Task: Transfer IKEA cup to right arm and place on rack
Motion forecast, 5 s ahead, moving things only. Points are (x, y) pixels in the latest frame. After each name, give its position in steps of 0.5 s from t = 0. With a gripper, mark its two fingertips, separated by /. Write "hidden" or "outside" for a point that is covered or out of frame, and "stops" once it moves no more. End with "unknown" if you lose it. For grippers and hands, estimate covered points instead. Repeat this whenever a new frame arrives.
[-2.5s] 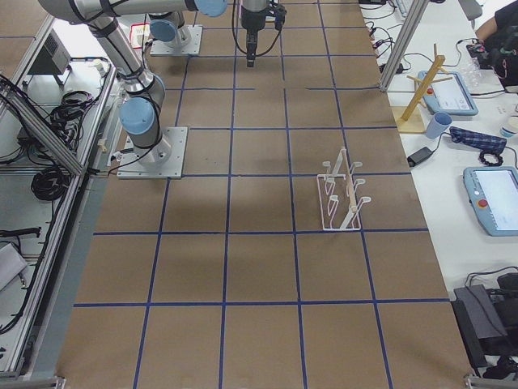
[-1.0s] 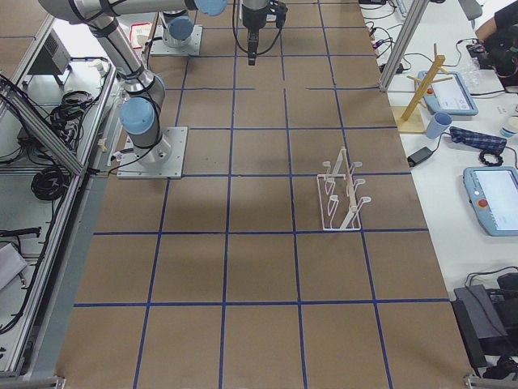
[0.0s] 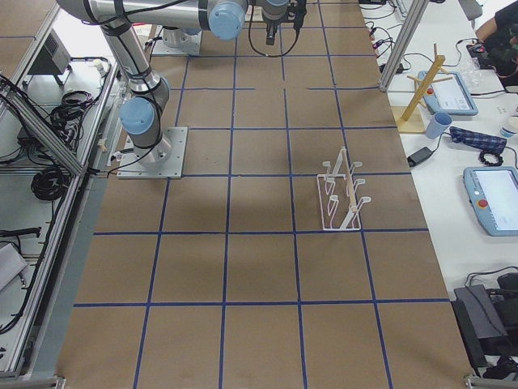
robot's right gripper: (275, 12)/(271, 38) outside/(273, 23) outside/(274, 18) outside/(276, 11) outside/(274, 4) outside/(271, 1) outside/(271, 2) stops

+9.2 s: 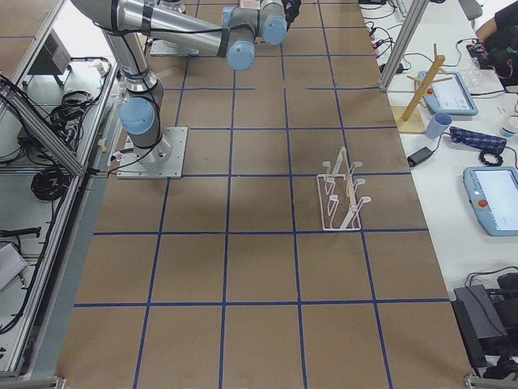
yellow plastic cup: hidden hidden hidden hidden (274, 26) (277, 55) (281, 88) (297, 111) (309, 130) (316, 147) (319, 152)
robot's right gripper: outside outside outside outside (272, 8)/(269, 25) (272, 44)/(269, 59) (279, 78)/(277, 91) (293, 103)/(293, 116) (313, 112)/(314, 126) (316, 131)/(318, 146) (317, 141)/(320, 155)

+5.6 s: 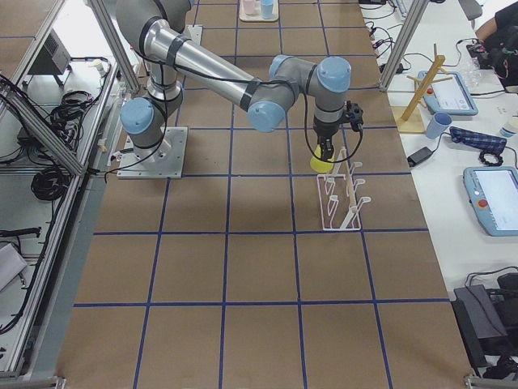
yellow plastic cup: (322, 159) (323, 162) (323, 165) (324, 168) stops
robot's right gripper: (321, 145)/(324, 160) (322, 148)/(325, 163) (323, 152)/(326, 167) (324, 156)/(327, 170) (324, 159)/(327, 173) (326, 153)/(330, 175) (323, 132)/(326, 154) (295, 76)/(296, 96) (265, 51)/(263, 68) (254, 53)/(251, 70) (254, 50)/(251, 67)

